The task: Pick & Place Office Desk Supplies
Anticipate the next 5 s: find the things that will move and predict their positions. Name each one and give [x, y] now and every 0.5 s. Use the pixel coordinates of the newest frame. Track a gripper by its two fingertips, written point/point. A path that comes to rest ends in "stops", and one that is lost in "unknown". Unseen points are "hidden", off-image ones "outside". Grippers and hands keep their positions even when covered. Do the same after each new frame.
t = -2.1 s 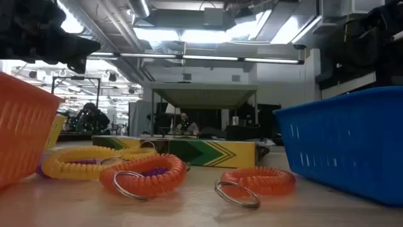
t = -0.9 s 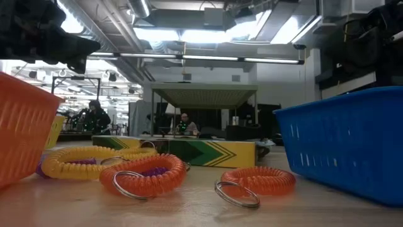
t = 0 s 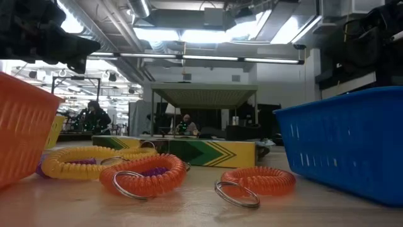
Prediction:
left gripper: [100, 47]/[97, 44] [100, 47]/[97, 44] [100, 47]/[97, 44] [100, 47]/[97, 44] [100, 47]/[97, 44] [100, 47]/[97, 44] [100, 47]/[97, 44] [100, 47]/[97, 44] [103, 47]/[101, 45] [107, 48]/[105, 46] [110, 52]/[109, 50]
right gripper: [322, 48]/[325, 45] [322, 48]/[325, 45] [322, 48]/[325, 45] [320, 44]/[323, 41] [315, 34]/[319, 31] [313, 33]/[316, 29] [312, 42]/[315, 39] [314, 43]/[316, 39] [311, 51]/[313, 47] [309, 59]/[311, 56] [305, 71]/[306, 66]

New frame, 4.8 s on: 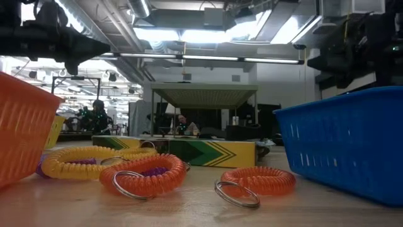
yellow and green Crayola crayon box: [213, 147] [213, 147] [212, 147] [212, 147] [211, 147] [208, 147] [205, 147] [210, 136] [231, 91] [255, 49] [283, 27]
yellow and green Crayola crayon box: [126, 145] [126, 145] [126, 145] [126, 145] [126, 145] [126, 145] [124, 145] [118, 145] stops
yellow and green Crayola crayon box: [212, 153] [212, 153] [212, 153] [210, 154] [208, 154] [205, 154] [200, 155] stops
left gripper: [110, 49]/[108, 46] [112, 58]/[110, 55] [113, 64]/[112, 62] [114, 67]/[112, 64] [114, 70]/[113, 67] stops
right gripper: [307, 64]/[309, 61] [301, 82]/[300, 74] [291, 101]/[290, 89] [278, 120]/[279, 107] [265, 140]/[268, 124] [255, 151]/[260, 135] [253, 149]/[258, 136] [254, 130]/[256, 122] [262, 69]/[264, 63] [279, 18]/[281, 15] outside

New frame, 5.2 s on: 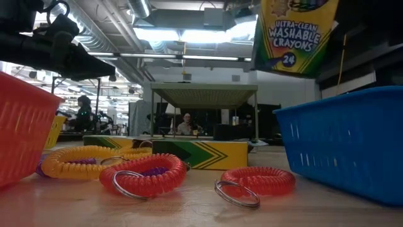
yellow and green Crayola crayon box: [295, 24] [334, 10] [325, 19] [317, 42] [316, 14] [326, 6] [318, 10] [303, 1] [308, 5] [293, 18] [300, 24]
left gripper: [115, 71]/[113, 69] [115, 71]/[113, 69] [115, 71]/[113, 68] [117, 57]/[115, 55] [117, 55]/[115, 52] stops

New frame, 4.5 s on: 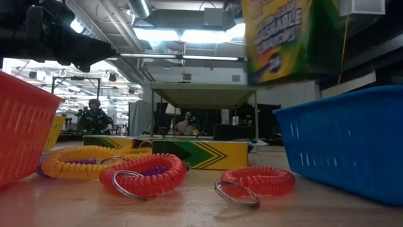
yellow and green Crayola crayon box: [293, 18] [300, 24] [307, 30] [333, 5] [331, 25] [340, 63] [338, 75] [336, 87] [335, 97] stops

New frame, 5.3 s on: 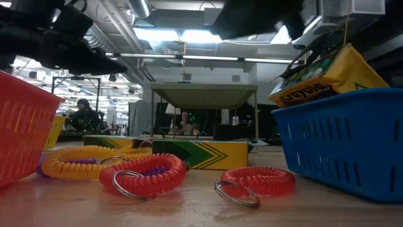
yellow and green Crayola crayon box: [118, 145] [118, 145] [118, 145] [118, 145] [118, 145] [119, 145] [128, 143] [138, 114] [141, 71] [144, 33] [147, 33]
left gripper: [127, 70]/[125, 67] [140, 62]/[137, 59] [143, 87]/[147, 84] [129, 106]/[140, 101] [105, 129]/[123, 120] [98, 145]/[118, 138] [108, 145]/[118, 140] [111, 118]/[125, 107] [115, 70]/[127, 58] [120, 28]/[128, 18] [121, 27]/[130, 17]
right gripper: [220, 38]/[211, 30] [214, 38]/[205, 31] [219, 51]/[210, 47] [220, 55]/[212, 52] [220, 55]/[211, 52] [219, 56]/[210, 52] [219, 56]/[210, 52] [212, 46]/[205, 41] [203, 23]/[195, 18] [189, 3]/[181, 0] [184, 9]/[176, 3]

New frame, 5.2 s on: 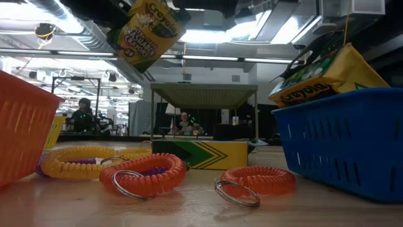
yellow and green Crayola crayon box: [336, 97] [336, 97] [336, 97] [336, 97] [336, 97] [336, 97] [336, 97] [336, 97] [336, 94] [337, 90] [337, 86]
yellow and green Crayola crayon box: [148, 33] [147, 30] [148, 31] [154, 32] [163, 19] [186, 4] [241, 9] [340, 17] [366, 26] [373, 36] [380, 45]
blue plastic basket: [344, 144] [344, 144] [344, 144] [344, 144] [344, 144] [344, 144] [344, 144] [344, 144] [341, 144] [337, 144] [333, 144]
left gripper: [122, 27]/[130, 17] [122, 25]/[130, 15] [123, 25]/[131, 16] [126, 26]/[133, 18] [125, 33]/[131, 28] [125, 57]/[130, 52] [129, 72]/[133, 67] [133, 75]/[138, 68] stops
right gripper: [181, 11]/[174, 4] [178, 13]/[171, 4] [175, 12]/[169, 5] [174, 9]/[170, 5] [178, 1]/[174, 0] outside outside outside outside outside outside

